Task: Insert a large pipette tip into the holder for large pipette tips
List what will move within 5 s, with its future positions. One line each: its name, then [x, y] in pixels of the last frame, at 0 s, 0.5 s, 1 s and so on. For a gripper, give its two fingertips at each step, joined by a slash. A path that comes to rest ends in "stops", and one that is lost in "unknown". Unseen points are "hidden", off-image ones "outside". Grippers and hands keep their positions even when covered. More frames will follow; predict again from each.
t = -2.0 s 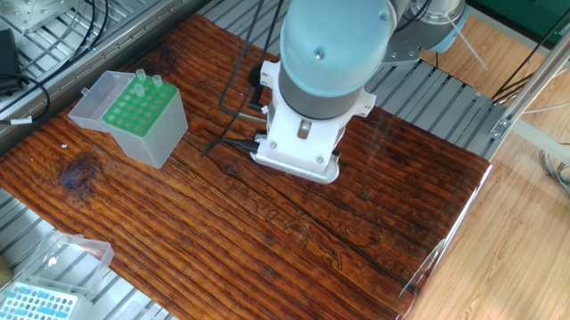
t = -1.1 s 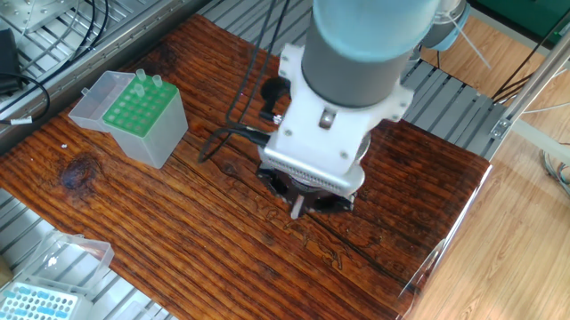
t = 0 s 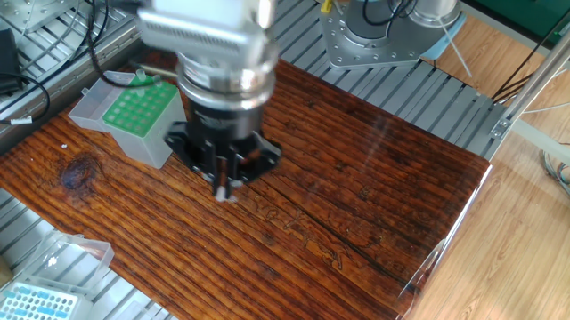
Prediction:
large clear pipette tip: [226, 196] [218, 179] [215, 178] [193, 180] [148, 166] [115, 137] [109, 114] [124, 108] [111, 95] [94, 78] [81, 74]
gripper: [227, 188]/[226, 188] [215, 170]/[214, 170] [214, 169]/[213, 169] [188, 169]/[187, 169] [128, 146]/[127, 145] [101, 113]/[100, 112] [102, 96]/[101, 95] [115, 94]/[114, 94] [101, 82]/[100, 81] [78, 59]/[77, 59] [57, 50]/[57, 50]

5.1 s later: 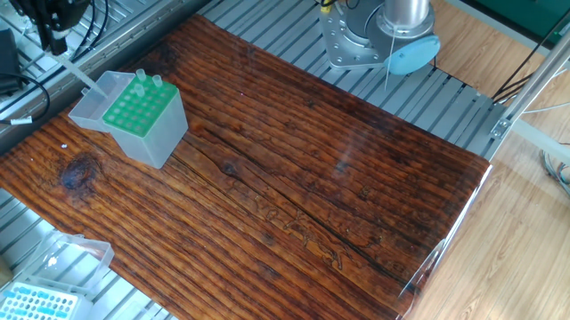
large clear pipette tip: [78, 74] [72, 88] [74, 91] [72, 90] [70, 90] [71, 89] [76, 86] [75, 88] [75, 90] [74, 92] [81, 89]
gripper: [57, 50]/[57, 50] [49, 62]/[48, 62] [56, 71]/[56, 71] [51, 68]/[51, 68] [50, 69]/[50, 68] [49, 69]/[48, 68] [56, 67]/[56, 67] [82, 55]/[82, 55] [80, 59]/[79, 59] [57, 65]/[56, 65] [65, 58]/[65, 58]

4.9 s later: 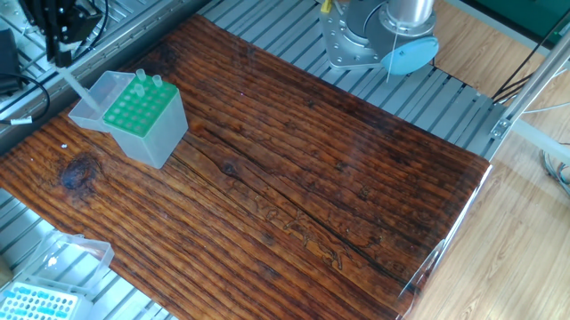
large clear pipette tip: [78, 89] [92, 87] [102, 85] [94, 86] [94, 88] [92, 89] [89, 92] [90, 95] [91, 96] [94, 98] [97, 101]
gripper: [63, 61]/[63, 60] [74, 60]/[74, 60] [86, 62]/[86, 61] [80, 63]/[79, 63] [81, 66]/[80, 65] [76, 67]/[75, 66] [73, 70]/[73, 69] [75, 73]/[74, 72] [76, 74]/[76, 73] [80, 76]/[79, 76] [83, 80]/[82, 80]

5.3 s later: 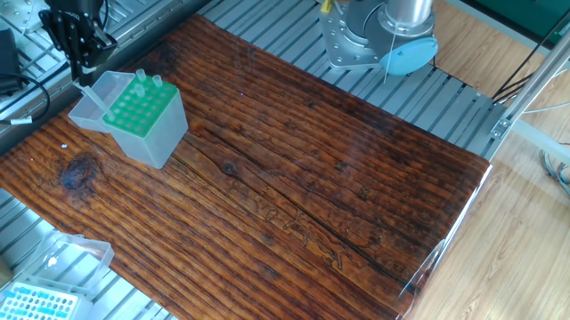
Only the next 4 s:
large clear pipette tip: [99, 103] [106, 102] [120, 121] [127, 133] stops
gripper: [85, 83]/[85, 83] [93, 83]/[92, 83] [107, 87]/[92, 78] [108, 85]/[93, 78] [105, 73]/[105, 72] [125, 69]/[124, 68] [151, 92]/[151, 92] [180, 105]/[179, 104] [192, 101]/[192, 100]

